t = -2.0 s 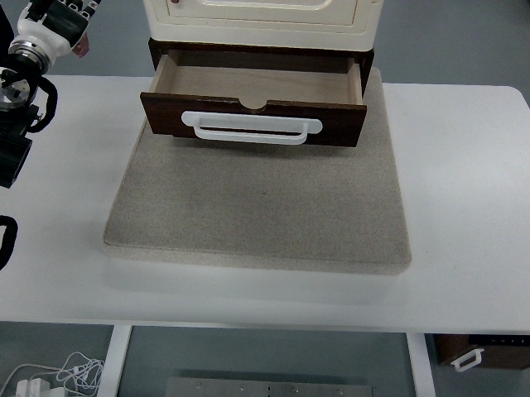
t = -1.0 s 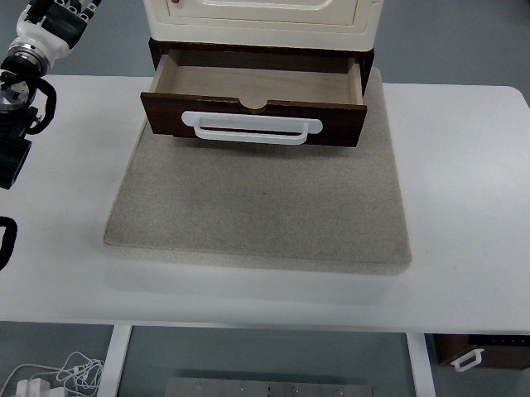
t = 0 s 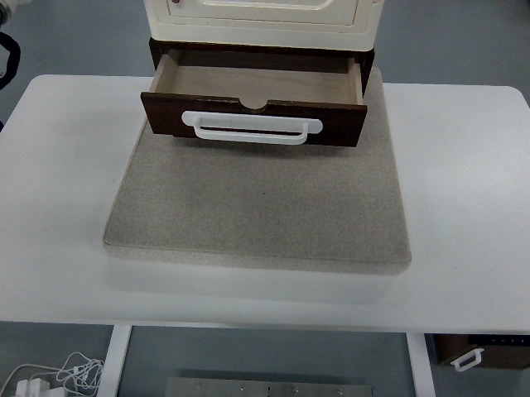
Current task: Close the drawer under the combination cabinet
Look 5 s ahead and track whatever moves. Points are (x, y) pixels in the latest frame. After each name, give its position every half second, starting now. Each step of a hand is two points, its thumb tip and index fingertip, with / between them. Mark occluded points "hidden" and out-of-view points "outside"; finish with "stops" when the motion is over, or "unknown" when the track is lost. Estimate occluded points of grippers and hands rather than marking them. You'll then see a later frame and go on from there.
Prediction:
wooden drawer with white handle: (255, 100) (255, 100) (255, 100) (255, 100) (255, 100) (255, 100) (255, 100) (255, 100) (256, 97) (258, 90) (259, 84)
black and white robot hand: outside outside outside outside (317, 222)/(387, 147) (249, 245)/(312, 196) (240, 234)/(294, 192) (233, 222)/(283, 181) (233, 208)/(281, 168) (236, 192)/(278, 151) (240, 177)/(278, 135)

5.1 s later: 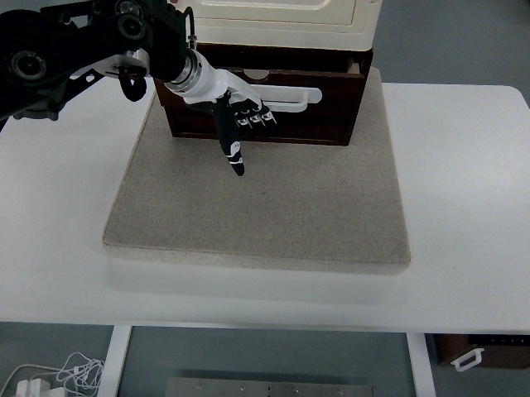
black and white robot hand: (241, 175)/(278, 132) (235, 160)/(269, 118) (230, 153)/(262, 112) (226, 148)/(256, 107) (241, 144)/(272, 98) (308, 100)/(353, 38) outside outside outside outside outside

